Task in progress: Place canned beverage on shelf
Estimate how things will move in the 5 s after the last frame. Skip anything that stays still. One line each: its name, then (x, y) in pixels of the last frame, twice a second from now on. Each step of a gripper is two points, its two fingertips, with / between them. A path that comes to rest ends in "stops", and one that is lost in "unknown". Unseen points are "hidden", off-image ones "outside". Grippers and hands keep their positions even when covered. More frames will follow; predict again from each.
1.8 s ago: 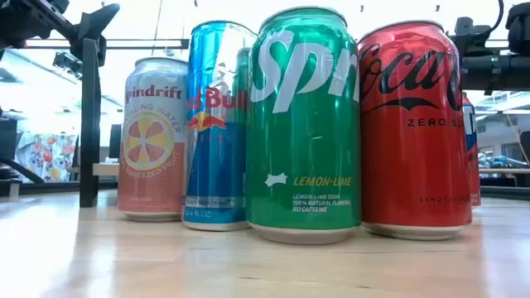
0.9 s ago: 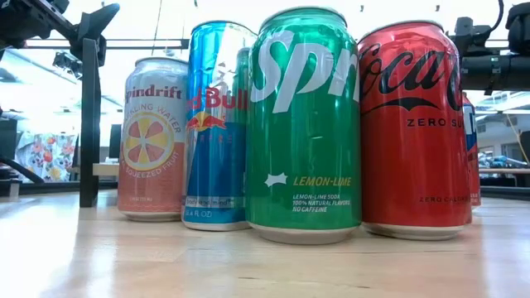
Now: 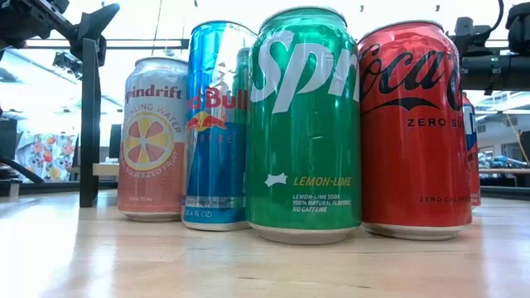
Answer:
robot's left gripper: (118, 5)/outside (118, 5)/outside (118, 5)/outside (118, 4)/outside outside outside outside outside outside (134, 14)/outside (156, 22)/outside
robot's right gripper: (399, 59)/(398, 86) (399, 59)/(398, 86) (399, 59)/(398, 86) (399, 59)/(398, 86) (399, 59)/(398, 86) (399, 59)/(398, 86) (401, 51)/(399, 79) (406, 38)/(401, 69) (405, 41)/(403, 70) (405, 39)/(398, 69) (404, 44)/(396, 73)

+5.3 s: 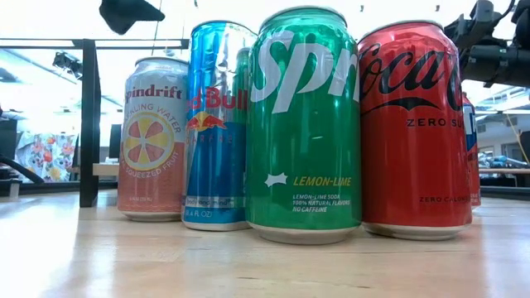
pink and white Spindrift can: (156, 139) (156, 139) (156, 139) (155, 139) (155, 138) (153, 138) (148, 138) (147, 127) (162, 99) (163, 91) (161, 91)
robot's left gripper: (165, 17)/outside (192, 29)/outside (183, 60)/(144, 19) (186, 87)/(136, 60) (193, 105)/(139, 89) (193, 127)/(137, 113) (183, 130)/(140, 119) (174, 131)/(136, 118) (186, 102)/(170, 81) (179, 89)/(170, 74) (174, 87)/(166, 79)

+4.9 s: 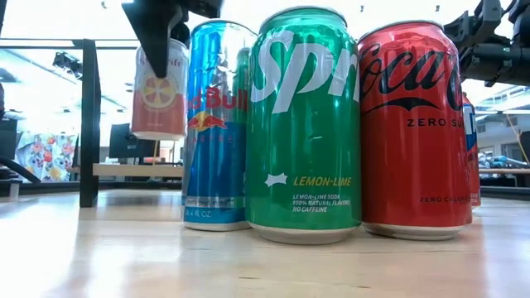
pink and white Spindrift can: (161, 89) (160, 95) (156, 123) (136, 127) stops
robot's left gripper: (172, 87)/(164, 78) (168, 92)/(164, 88) (159, 119)/(162, 116) (140, 123)/(143, 117) (140, 123)/(143, 116) (140, 122)/(142, 114) (161, 88)/(164, 76) (212, 29)/(209, 6) (225, 41)/(212, 8) (204, 71)/(167, 40) (192, 67)/(153, 31)

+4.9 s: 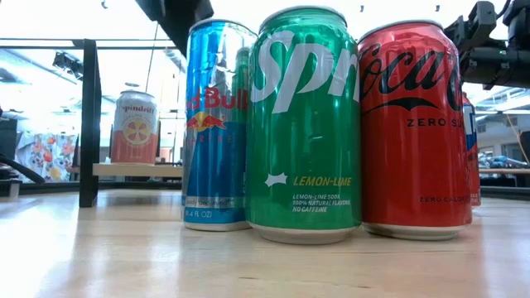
blue and silver Red Bull can: (220, 125) (220, 125) (220, 125) (220, 125) (220, 125) (220, 126) (208, 120) (201, 107) (203, 86) (206, 65) (203, 62)
robot's left gripper: (194, 63)/(157, 22) (206, 46)/outside (229, 60)/(185, 16) (249, 78)/(206, 45) (248, 103)/(201, 83) (240, 104)/(205, 89) (230, 103)/(199, 90) (215, 76)/(193, 59) (212, 50)/(200, 36) (213, 54)/(201, 42) (212, 55)/(199, 46)

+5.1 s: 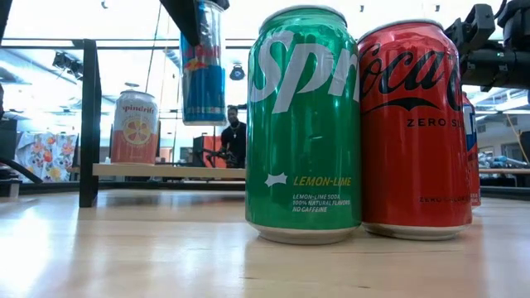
blue and silver Red Bull can: (203, 62) (187, 67) (178, 70) (167, 74) (146, 95) (136, 111) stops
robot's left gripper: (211, 54)/(198, 45) (188, 63)/(179, 55) (180, 60)/(176, 51) (167, 66)/(163, 56) (148, 84)/(150, 74) (136, 104)/(138, 95) (137, 104)/(138, 95) (138, 104)/(138, 94) (141, 103)/(141, 93) stops

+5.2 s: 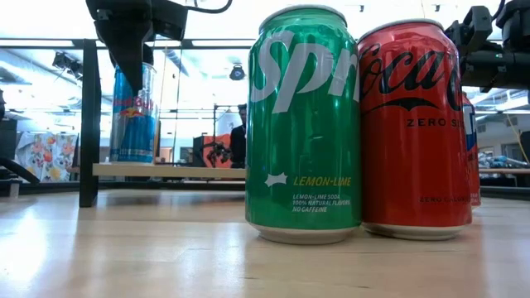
green Sprite can: (304, 126) (304, 126) (304, 126) (304, 126) (304, 126) (304, 126) (303, 125) (297, 125) (284, 114) (250, 73) (226, 72)
robot's left gripper: (143, 104)/(140, 90) (171, 78)/(167, 61) (211, 60)/(199, 19) (227, 59)/outside (270, 37)/outside (304, 47)/outside (317, 88)/(322, 41) (311, 107)/(317, 75) (289, 100)/(290, 69) (253, 70)/(259, 47) (233, 66)/(238, 60)

